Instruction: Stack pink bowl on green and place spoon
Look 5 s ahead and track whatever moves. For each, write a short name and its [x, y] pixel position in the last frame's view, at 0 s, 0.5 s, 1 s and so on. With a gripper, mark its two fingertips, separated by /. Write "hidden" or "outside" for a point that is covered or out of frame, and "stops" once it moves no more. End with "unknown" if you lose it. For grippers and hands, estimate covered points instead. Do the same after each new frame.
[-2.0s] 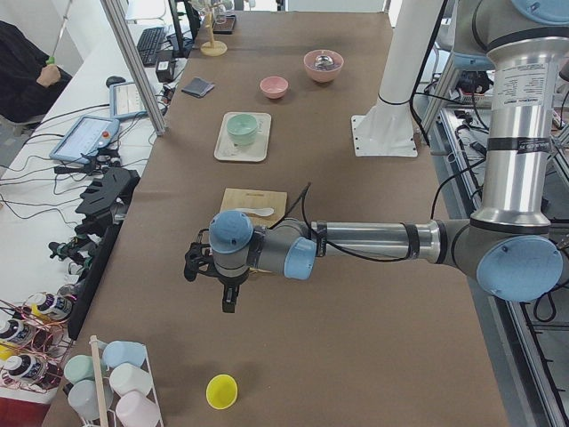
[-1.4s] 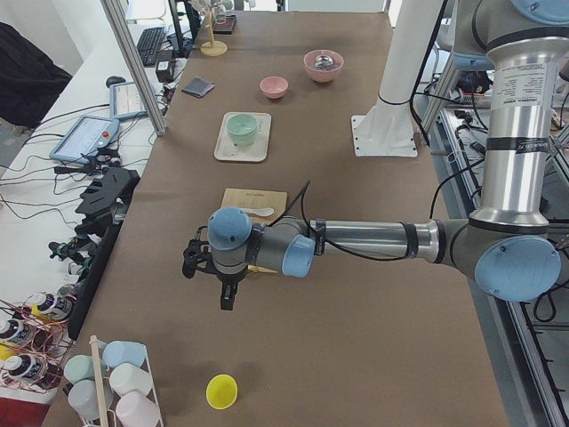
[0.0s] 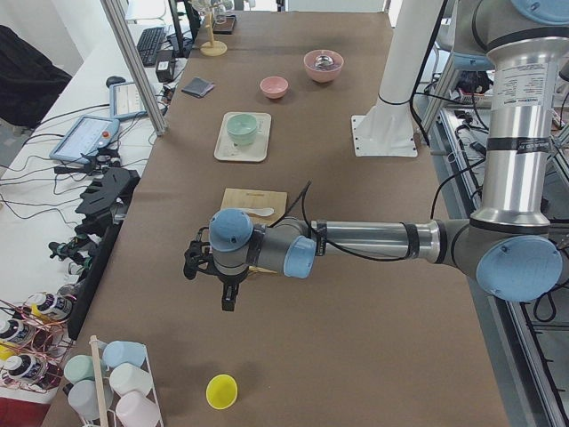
robot's left gripper: [231, 303]/[236, 272] [230, 303]/[236, 272] [230, 303]/[236, 272] [230, 304]/[236, 272] [230, 304]/[236, 272] [229, 287]/[235, 255] [214, 277]/[223, 247] [203, 273]/[215, 244] [200, 271]/[212, 242] [199, 252]/[210, 225] [205, 233]/[214, 207]
robot's right gripper: [281, 11]/[283, 6] [281, 11]/[283, 6] [281, 12]/[283, 7] [281, 12]/[283, 7] [281, 12]/[283, 7] [277, 12]/[280, 7] [267, 15]/[267, 10] [257, 22]/[257, 18] [253, 35]/[252, 31] [254, 62]/[255, 57] [261, 75]/[262, 70]

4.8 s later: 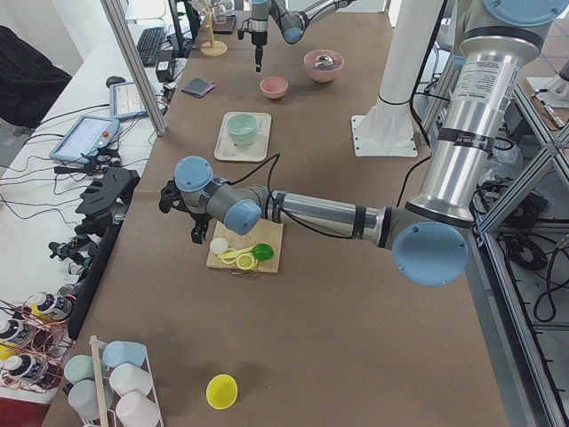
small pink bowl: [274, 87] [274, 87] [274, 87] [270, 83] [265, 77] [260, 72] [255, 71] stops
robot's left gripper: [203, 239]/[212, 213] [207, 228]/[215, 203] [207, 226]/[214, 201] [210, 218]/[217, 194] [217, 210]/[223, 188] [223, 211]/[229, 192] [233, 217]/[238, 200] [244, 217]/[248, 203] [249, 214]/[252, 203] stops
robot's right gripper: [258, 71]/[259, 66] [267, 79]/[267, 74] [271, 80]/[272, 77] [271, 78]/[271, 78] [265, 68]/[265, 68] [260, 65]/[260, 64] [256, 64]/[256, 63] stops

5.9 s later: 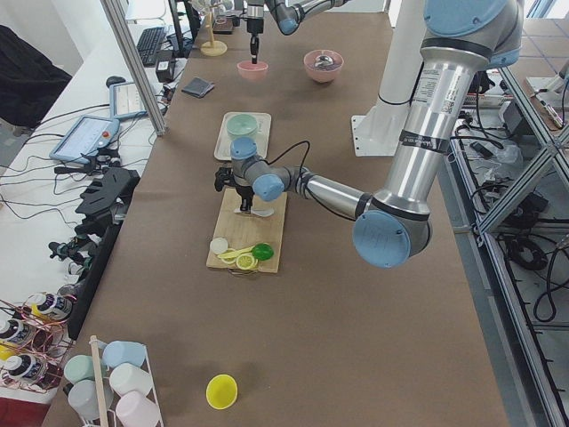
small pink bowl: [252, 70] [252, 70] [252, 70] [252, 69] [251, 69] [250, 69] [247, 72] [244, 79] [240, 87] [230, 104] [234, 111]
robot's right gripper: [254, 63]/[254, 63] [254, 62]/[254, 62] [254, 62]/[254, 62] [254, 62]/[254, 62] [252, 62]/[253, 62] [251, 62]/[251, 62] [250, 63]/[250, 63] [250, 66]/[250, 66] [243, 80]/[243, 80] [234, 96]/[234, 96] [237, 104]/[237, 104]

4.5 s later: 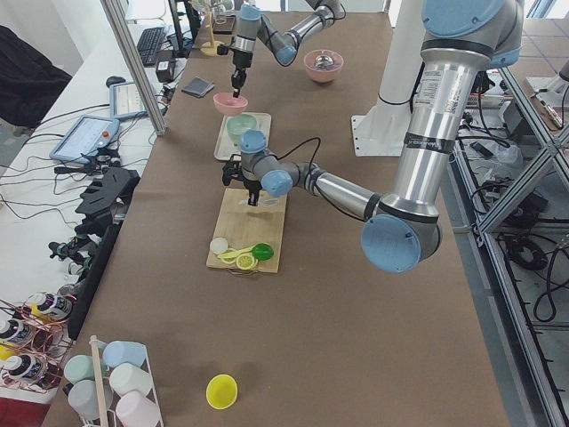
small pink bowl: [230, 104] [234, 111] [236, 115] [238, 117] [239, 119] stops
white spoon: [260, 203] [260, 203] [260, 203] [260, 203] [260, 203] [260, 204] [256, 173] [252, 136] [245, 118] [236, 109] [233, 124]
robot's left gripper: [254, 205]/[255, 202] [254, 205]/[255, 201] [254, 205]/[255, 202] [255, 205]/[255, 202] [255, 206]/[255, 203] [255, 206]/[255, 203] [253, 187]/[254, 184] [245, 136]/[245, 132] [239, 117]/[239, 114] [233, 112]/[234, 109] [232, 116]/[234, 103]
robot's right gripper: [234, 96]/[234, 96] [237, 104]/[237, 104] [241, 107]/[241, 107] [244, 110]/[244, 110] [245, 111]/[245, 111] [245, 111]/[249, 109] [240, 100]/[250, 97] [240, 91]/[249, 88] [242, 87]/[251, 84] [245, 82]/[253, 79] [246, 79]/[254, 76]

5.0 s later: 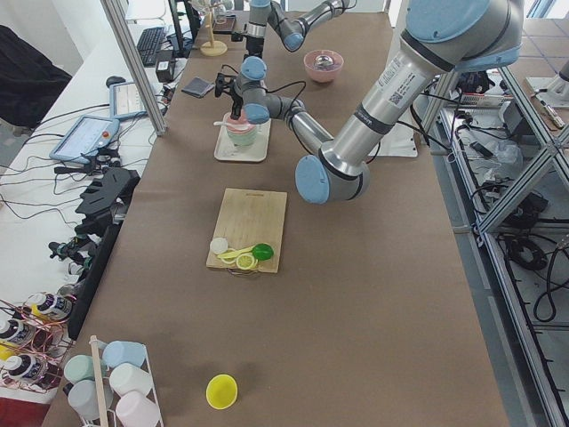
robot's left gripper: [232, 117]/[234, 102] [231, 131]/[234, 112] [215, 164]/[222, 145] [201, 201]/[212, 181] [208, 240]/[217, 216] [219, 281]/[225, 254] [220, 290]/[224, 260] [224, 296]/[227, 265] stops
robot's right gripper: [246, 79]/[254, 76] [241, 64]/[249, 61] [244, 40]/[248, 31] [262, 19]/[261, 9] [278, 12]/[279, 5] stops

